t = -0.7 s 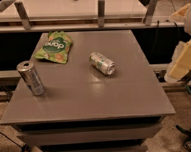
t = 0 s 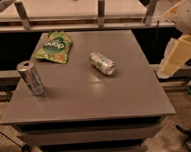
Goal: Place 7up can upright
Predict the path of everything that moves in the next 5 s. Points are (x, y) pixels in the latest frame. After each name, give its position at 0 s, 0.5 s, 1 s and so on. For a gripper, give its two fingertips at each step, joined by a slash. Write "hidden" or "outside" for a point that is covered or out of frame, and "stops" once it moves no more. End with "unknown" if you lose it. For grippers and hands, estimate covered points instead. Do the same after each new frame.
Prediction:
silver and green 7up can: (102, 63) (102, 63) (102, 63) (102, 63) (102, 63) (102, 63) (102, 63) (101, 64) (100, 66) (100, 65) (107, 53)
robot gripper with yellow fingers: (161, 76)/(163, 17) (138, 68)/(141, 20) (120, 65)/(124, 25) (105, 64)/(111, 30) (96, 64)/(104, 35) (92, 67)/(105, 41) (88, 70)/(106, 47) (86, 72)/(104, 53) (87, 73)/(97, 58) (88, 71)/(93, 58) (96, 60)/(100, 46)

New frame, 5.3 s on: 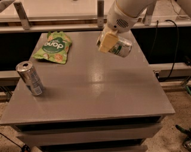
silver and green 7up can: (114, 44) (112, 46) (102, 55) (103, 54) (102, 54) (100, 56) (95, 56) (96, 57) (97, 58) (96, 58) (96, 59)
robot gripper with yellow fingers: (102, 51)/(106, 36) (100, 53)/(104, 38) (91, 60)/(94, 45) (93, 57)/(96, 41) (92, 56)/(96, 41) (91, 56)/(95, 42) (87, 54)/(92, 41) (88, 56)/(92, 42) (89, 57)/(93, 43) (88, 57)/(93, 43) (90, 63)/(95, 41)

